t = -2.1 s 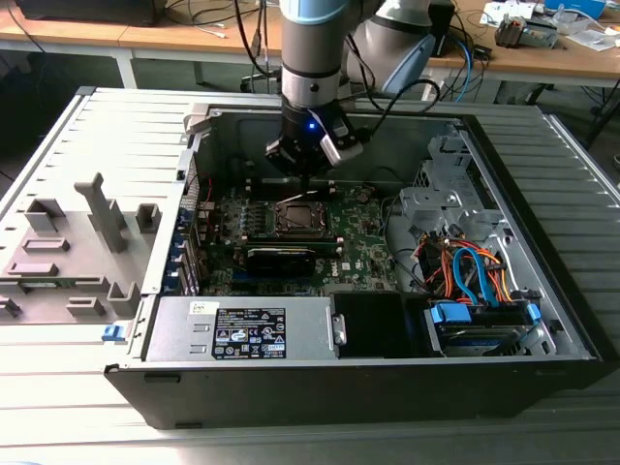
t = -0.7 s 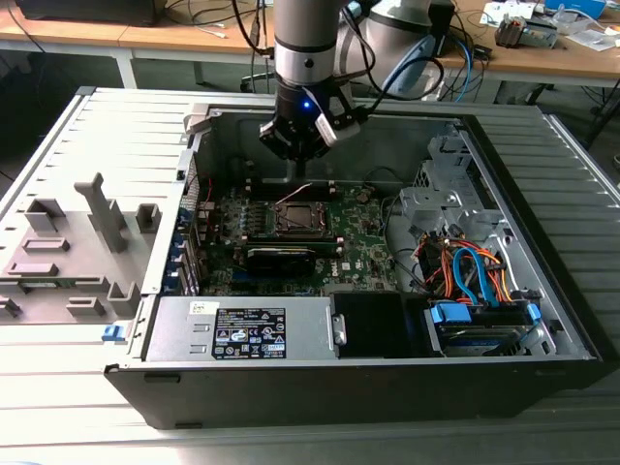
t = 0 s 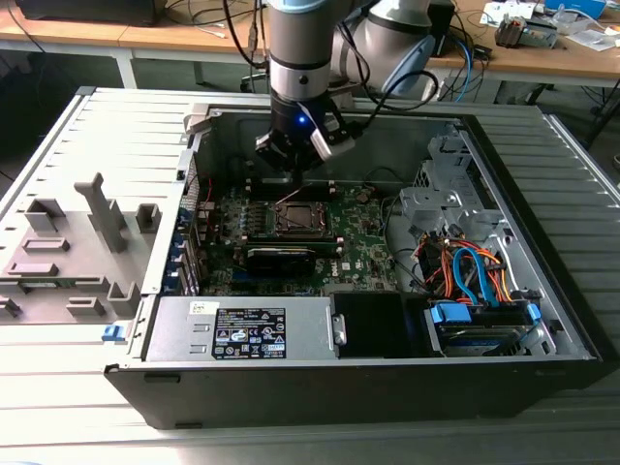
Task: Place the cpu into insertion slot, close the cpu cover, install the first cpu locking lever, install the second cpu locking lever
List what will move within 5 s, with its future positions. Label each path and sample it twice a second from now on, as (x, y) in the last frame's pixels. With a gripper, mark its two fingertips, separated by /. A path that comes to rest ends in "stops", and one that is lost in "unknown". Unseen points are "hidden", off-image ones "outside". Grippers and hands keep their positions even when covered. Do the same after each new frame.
gripper: (297, 187)/(296, 187) (291, 192)/(291, 192) (291, 194)/(291, 194) (292, 197)/(291, 197) (294, 199)/(293, 199) (296, 201)/(296, 201) (301, 202)/(300, 202) (305, 203)/(305, 204) (308, 195)/(308, 195) (309, 202)/(309, 202) (310, 203)/(309, 203)

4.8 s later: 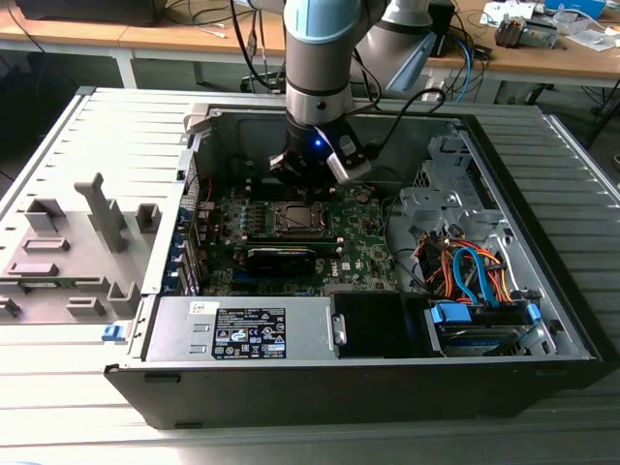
gripper: (310, 203)/(309, 203) (310, 200)/(310, 200) (311, 188)/(311, 188) (311, 187)/(311, 187) (311, 187)/(311, 187) (311, 187)/(311, 187) (311, 189)/(311, 189) stops

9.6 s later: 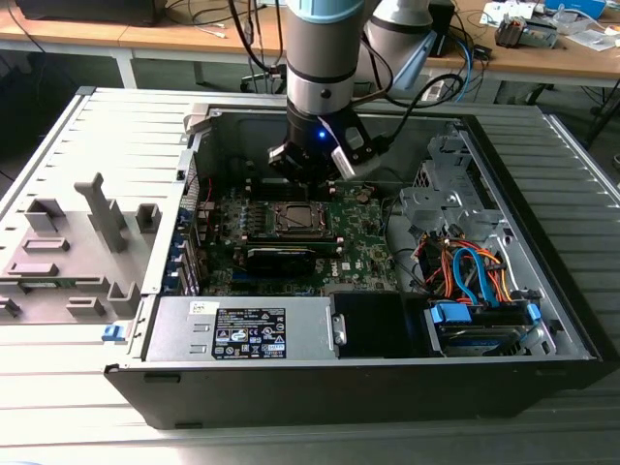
gripper: (312, 196)/(312, 196) (312, 194)/(311, 194) (312, 207)/(312, 207) (306, 215)/(305, 215) (298, 217)/(298, 217) (291, 219)/(291, 219) (285, 224)/(284, 224) (283, 233)/(282, 233) (283, 232)/(282, 232) (283, 225)/(283, 225) (283, 221)/(282, 221)

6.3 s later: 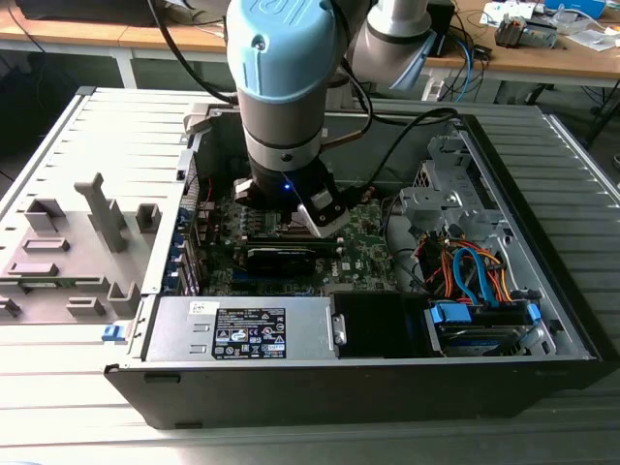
gripper: (289, 218)/(288, 218) (287, 219)/(287, 219) (288, 220)/(287, 220) (287, 222)/(286, 222) (280, 229)/(280, 229) (277, 231)/(277, 231) (274, 227)/(274, 227) (273, 228)/(273, 228) (272, 229)/(272, 229) (272, 233)/(272, 233) (272, 235)/(272, 235)

